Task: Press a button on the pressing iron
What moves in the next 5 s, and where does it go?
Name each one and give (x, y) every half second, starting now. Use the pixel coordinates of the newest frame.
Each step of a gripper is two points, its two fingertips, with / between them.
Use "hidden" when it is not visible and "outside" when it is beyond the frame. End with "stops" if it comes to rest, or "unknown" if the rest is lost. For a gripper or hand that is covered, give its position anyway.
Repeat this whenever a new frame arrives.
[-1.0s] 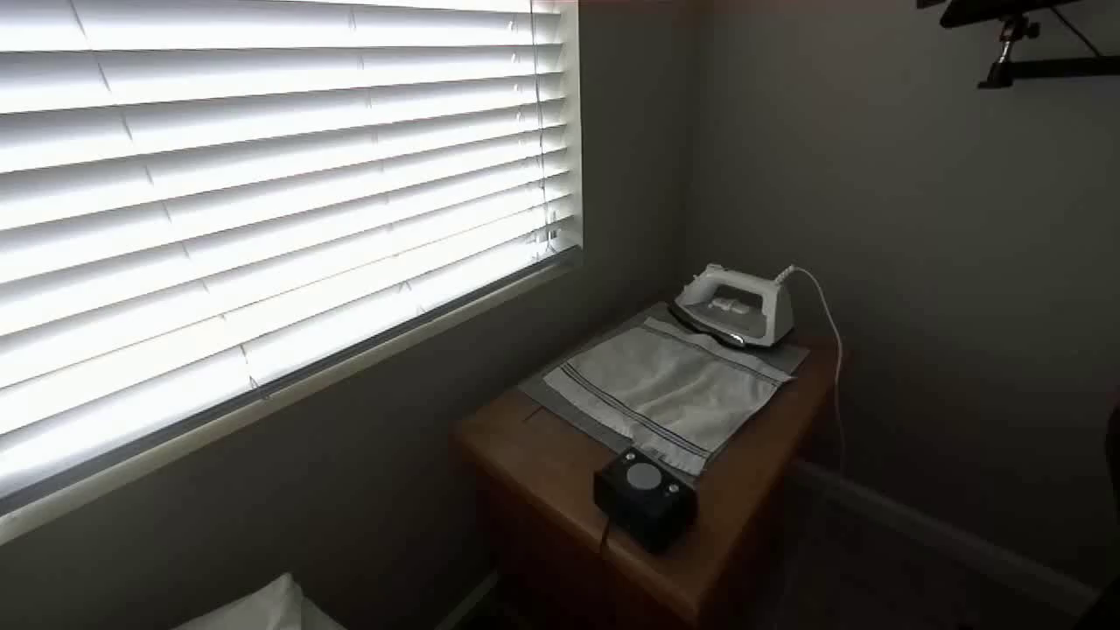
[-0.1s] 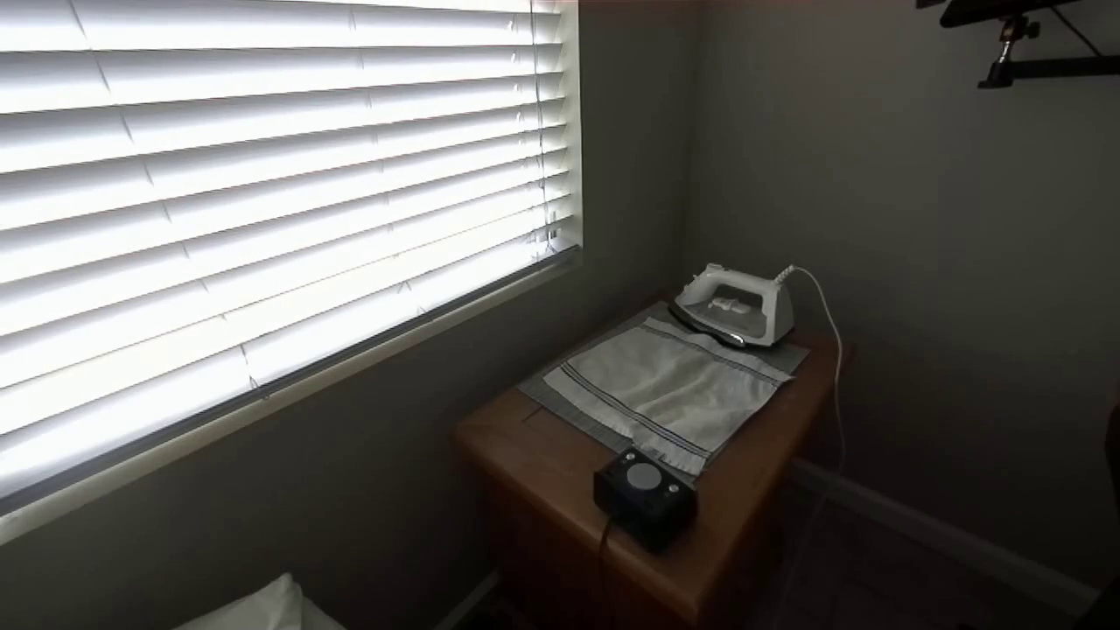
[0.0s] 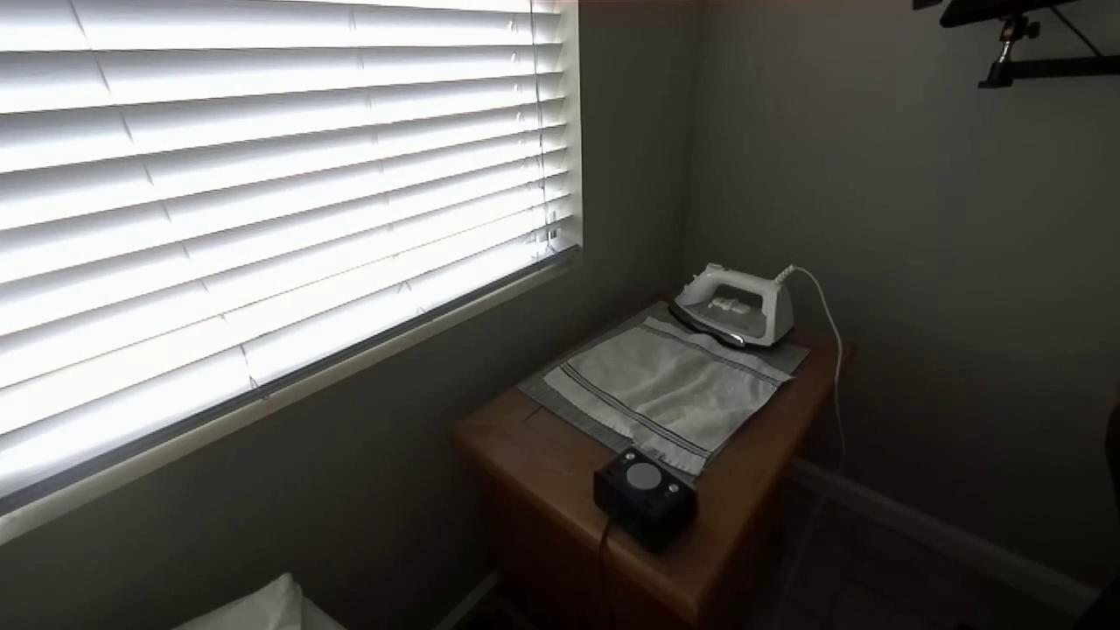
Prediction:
gripper: (928, 6)/outside (806, 65)/(769, 59) (754, 122)/(716, 125) (752, 157)/(716, 164) (759, 170)/(722, 177) (755, 187)/(721, 195) (740, 224)/(723, 228) (724, 245)/(724, 246) (717, 256)/(717, 256) stops

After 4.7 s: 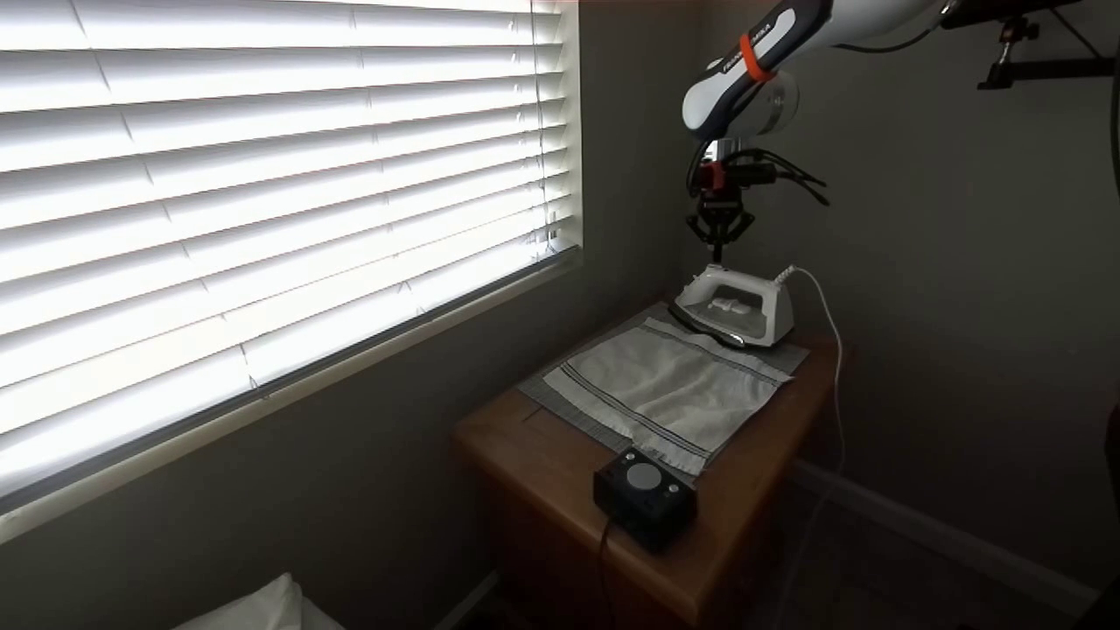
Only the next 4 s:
gripper: (719, 262)/(719, 262) (721, 265)/(721, 265) (721, 265)/(720, 265) (720, 268)/(720, 268) (720, 268)/(719, 268) (710, 252)/(710, 252) (719, 211)/(706, 211) (754, 174)/(722, 176) (793, 155)/(772, 157)

